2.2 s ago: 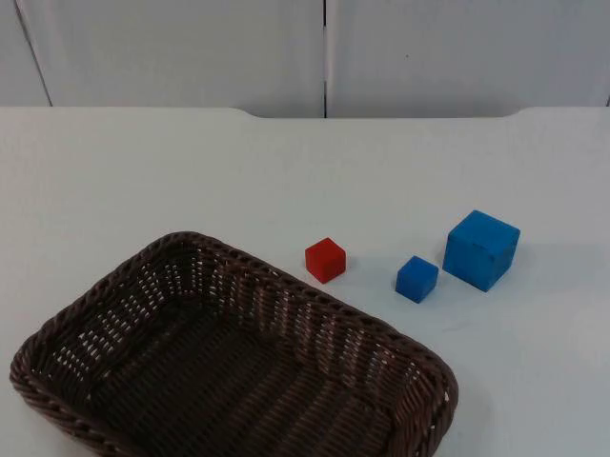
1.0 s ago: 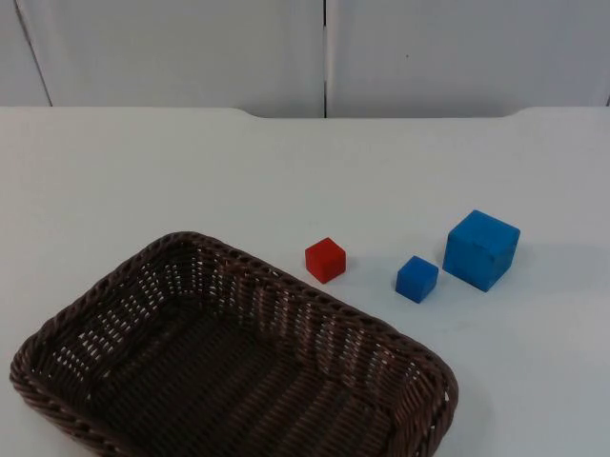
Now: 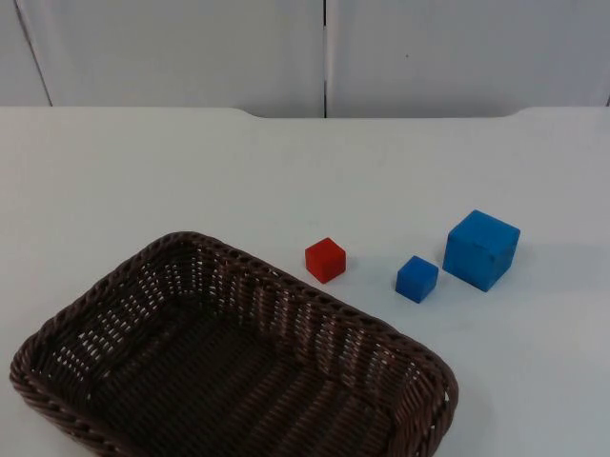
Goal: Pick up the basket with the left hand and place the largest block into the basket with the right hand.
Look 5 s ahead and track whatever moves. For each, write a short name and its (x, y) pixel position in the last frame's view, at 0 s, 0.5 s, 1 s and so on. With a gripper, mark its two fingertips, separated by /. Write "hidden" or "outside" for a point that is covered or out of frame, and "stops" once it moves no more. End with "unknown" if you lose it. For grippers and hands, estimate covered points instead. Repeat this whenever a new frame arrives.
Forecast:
brown wicker basket: (236, 364) (236, 364) (236, 364) (236, 364) (236, 364) (236, 364) (236, 364) (236, 364) (236, 364) (252, 367) (217, 353)
robot's left gripper: outside outside outside outside outside/(108, 293) (80, 439)/(184, 348) outside/(164, 424) outside/(188, 431) outside/(186, 431) outside/(163, 454) (157, 393)/(169, 379)

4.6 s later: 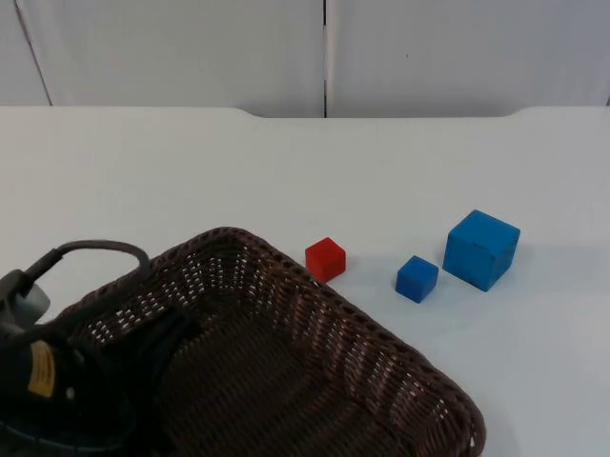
brown wicker basket: (255, 368) (208, 349) (160, 331) (175, 308) (192, 333) (201, 340) (209, 329) (208, 311) (201, 303) stops
robot's left gripper: outside/(164, 450) (150, 383)/(162, 368) (16, 380)/(33, 367) (10, 285)/(29, 277) (66, 342)/(81, 337) (89, 336)/(103, 331) (129, 286)/(142, 282) (116, 276)/(127, 271) stops

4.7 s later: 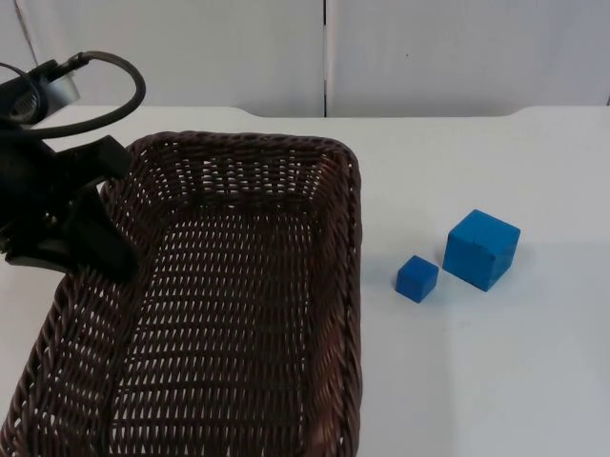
large blue cube: (481, 250) (481, 250) (481, 250) (481, 250) (481, 250) (481, 250) (481, 250) (481, 250) (485, 249) (491, 248) (518, 139)
robot's right gripper: outside outside outside outside (529, 92)/(600, 68) (487, 165)/(542, 129) (472, 207)/(522, 168) (457, 242)/(506, 205) (453, 270)/(501, 235) (465, 262)/(491, 243) (490, 146)/(519, 126)

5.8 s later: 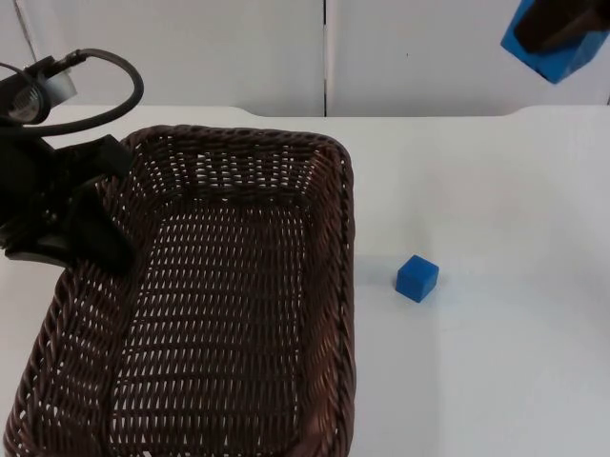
brown wicker basket: (196, 294) (196, 295) (196, 295) (196, 295) (196, 296) (196, 297) (195, 301) (195, 301) (194, 299) (190, 304) (176, 340)
large blue cube: (557, 31) (458, 62) (371, 99) (304, 153) (265, 216) (262, 269) (263, 275) (263, 275) (261, 273) (256, 279) (242, 326)
robot's left gripper: (117, 269)/(128, 264) (117, 269)/(128, 264) (117, 270)/(128, 265) (117, 270)/(128, 265) (117, 270)/(128, 265) (117, 270)/(128, 266) (116, 272)/(127, 268) (117, 272)/(128, 268) (117, 272)/(128, 268) (109, 274)/(121, 270) (96, 314)/(107, 311)
robot's right gripper: (526, 42)/(559, 22) (446, 69)/(476, 46) (338, 100)/(366, 66) (275, 162)/(307, 133) (241, 228)/(269, 198) (223, 249)/(258, 206) (221, 241)/(258, 197) (265, 119)/(305, 82) (412, 91)/(449, 61) (424, 94)/(462, 62) (425, 93)/(463, 60)

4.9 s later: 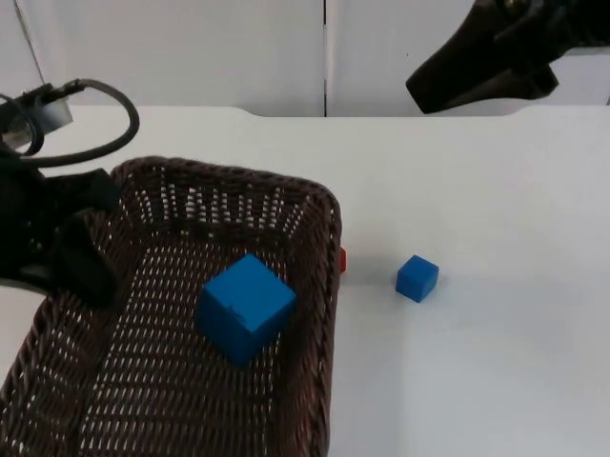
brown wicker basket: (178, 330) (172, 371) (179, 375) stops
large blue cube: (245, 309) (233, 376) (230, 383) stops
robot's left gripper: (99, 297)/(110, 294) (83, 370)/(95, 367) (59, 398)/(122, 380) (46, 334)/(120, 315) outside/(70, 135) outside outside outside outside outside outside
robot's right gripper: (425, 94)/(463, 61) (425, 91)/(464, 58) (425, 88)/(465, 55) (429, 90)/(468, 55) (428, 87)/(469, 57) (457, 71)/(499, 39) outside outside outside outside outside

